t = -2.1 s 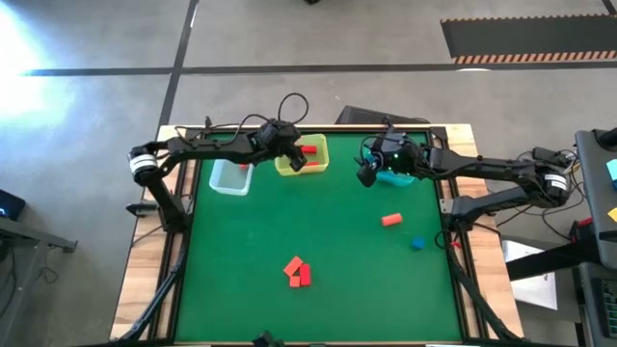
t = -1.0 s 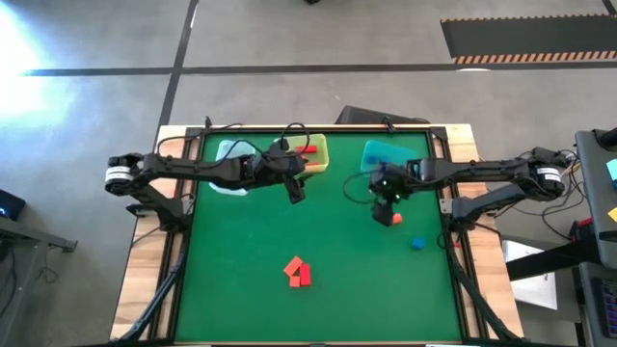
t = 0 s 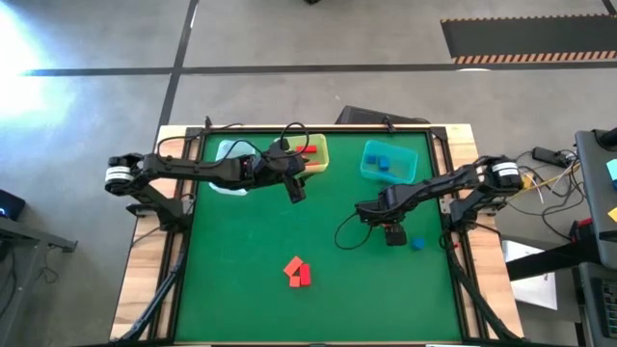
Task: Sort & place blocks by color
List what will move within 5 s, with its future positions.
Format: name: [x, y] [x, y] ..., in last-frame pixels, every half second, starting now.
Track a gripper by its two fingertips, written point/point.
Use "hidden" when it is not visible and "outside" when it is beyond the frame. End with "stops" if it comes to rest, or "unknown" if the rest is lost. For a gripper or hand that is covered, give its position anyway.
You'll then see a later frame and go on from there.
orange cylinder block: [391, 220] hidden [335, 202] [339, 195] [338, 194] [337, 194] [293, 168] hidden hidden hidden hidden
robot's left gripper: [309, 162]/[313, 173] [309, 163]/[313, 174] [319, 176]/[322, 188] [327, 191]/[328, 204] [338, 190]/[338, 203] [338, 194]/[338, 202] [314, 176]/[317, 183] [232, 162]/[238, 166] [231, 161]/[241, 166] [252, 154]/[262, 162] [250, 146]/[260, 153]
robot's right gripper: [391, 229]/[389, 214] [381, 224]/[381, 217] [333, 208]/[333, 201] [335, 198]/[335, 190] [335, 197]/[334, 189] [334, 196]/[334, 188] [336, 190]/[338, 174] [338, 185]/[342, 170] [338, 185]/[342, 172] [351, 212]/[358, 204] [401, 236]/[414, 231]

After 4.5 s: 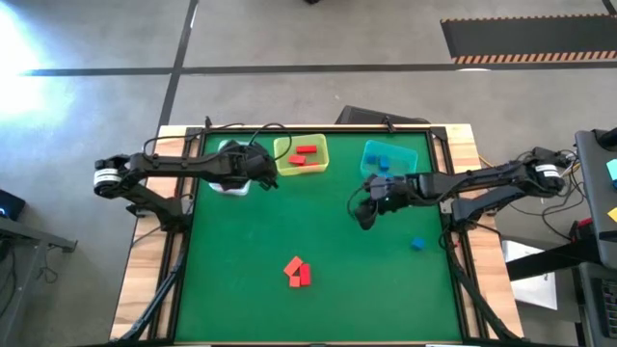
blue block: [417, 244] [417, 244] [417, 244] [417, 244] hidden [357, 193] hidden hidden hidden hidden hidden
robot's left gripper: [252, 154]/[262, 162] [250, 146]/[260, 153] [248, 144]/[258, 152] [248, 144]/[258, 152] [248, 144]/[258, 152] [248, 144]/[259, 152] [248, 144]/[259, 152] [248, 144]/[259, 152] [248, 144]/[258, 152] [262, 158]/[271, 167] [291, 217]/[295, 230]
robot's right gripper: [351, 212]/[358, 204] [401, 236]/[414, 231] [414, 249]/[426, 238] [414, 249]/[421, 241] [394, 246]/[398, 242] [356, 199]/[360, 193] [377, 147]/[383, 144] [375, 157]/[381, 154] [373, 156]/[382, 154] [367, 158]/[373, 154] [353, 175]/[357, 169]

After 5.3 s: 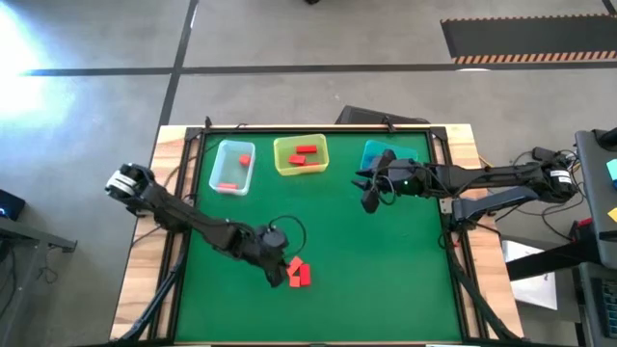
orange rectangular block: [293, 266] [293, 265] [289, 260] [283, 254] [282, 251] [281, 248] [281, 247] hidden hidden hidden hidden
robot's left gripper: [285, 253]/[290, 264] [294, 255]/[299, 266] [283, 245]/[289, 255] [281, 253]/[287, 261] [278, 251]/[287, 262] [279, 252]/[284, 258] [272, 225]/[277, 230] [234, 158]/[239, 161] [222, 157]/[230, 160] [232, 161]/[242, 164] [248, 162]/[257, 169]
robot's right gripper: [352, 180]/[356, 173] [350, 180]/[354, 173] [349, 182]/[352, 175] [345, 187]/[348, 180] [345, 186]/[348, 180] [345, 186]/[347, 180] [344, 182]/[347, 176] [346, 163]/[348, 159] [347, 158]/[348, 155] [339, 164]/[340, 161] [338, 221]/[339, 218]

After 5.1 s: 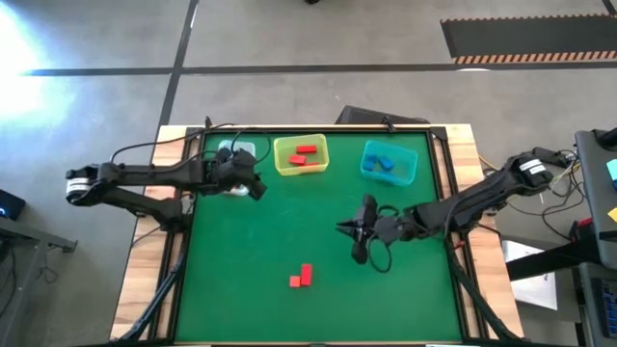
red rectangular block: [307, 275] [307, 275] [307, 275] hidden hidden hidden hidden hidden [305, 147] [309, 153] [310, 156]
robot's left gripper: [252, 164]/[260, 172] [262, 171]/[270, 181] [264, 171]/[271, 181] [263, 171]/[270, 181] [263, 171]/[270, 180] [263, 169]/[270, 179] [263, 169]/[270, 179] [262, 168]/[269, 177] [262, 168]/[269, 177] [262, 168]/[269, 177] [269, 175]/[275, 186]
robot's right gripper: [337, 227]/[338, 224] [325, 254]/[326, 250] [319, 263]/[318, 253] [313, 268]/[300, 258] [314, 274]/[301, 267] [312, 274]/[303, 269] [312, 263]/[306, 260] [313, 191]/[311, 185] [307, 143]/[308, 137] [307, 145]/[309, 136] [314, 157]/[317, 147]

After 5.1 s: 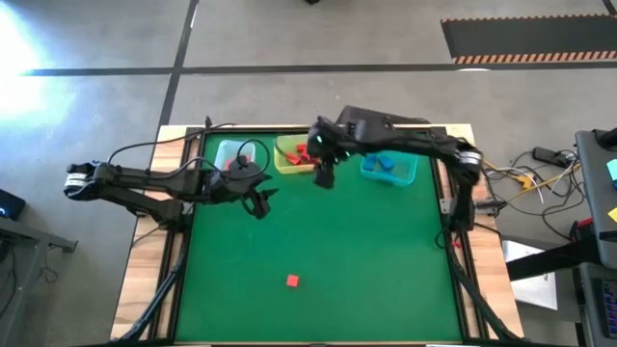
orange cube: [292, 280] [292, 280] [292, 280] [292, 280] [292, 280] [293, 277] [294, 274] hidden hidden [242, 179] [242, 179]
robot's left gripper: [272, 178]/[277, 188] [287, 209]/[290, 222] [290, 258]/[289, 272] [294, 259]/[293, 279] [294, 264]/[292, 284] [296, 267]/[294, 285] [295, 270]/[294, 278] [270, 200]/[273, 207] [233, 158]/[239, 161] [241, 168]/[250, 177] [255, 196]/[257, 206]
robot's right gripper: [315, 166]/[317, 156] [330, 219]/[331, 211] [342, 229]/[342, 223] [342, 230]/[342, 224] [342, 230]/[342, 225] [343, 230]/[343, 224] [343, 229]/[343, 223] [343, 229]/[343, 223] [343, 229]/[343, 223] [345, 226]/[345, 221] [365, 200]/[365, 197]

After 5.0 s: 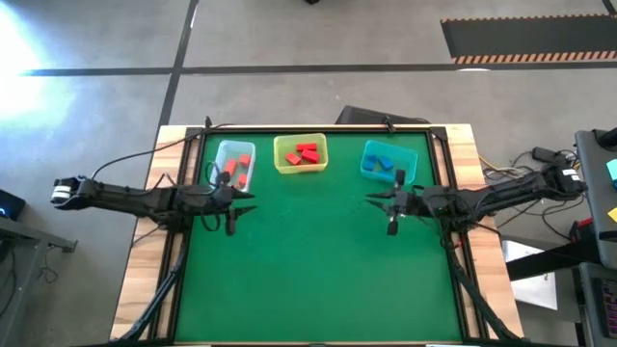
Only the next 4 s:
robot's right gripper: [365, 200]/[365, 197] [385, 190]/[386, 188] [393, 191]/[394, 188] [391, 195]/[391, 193] stops

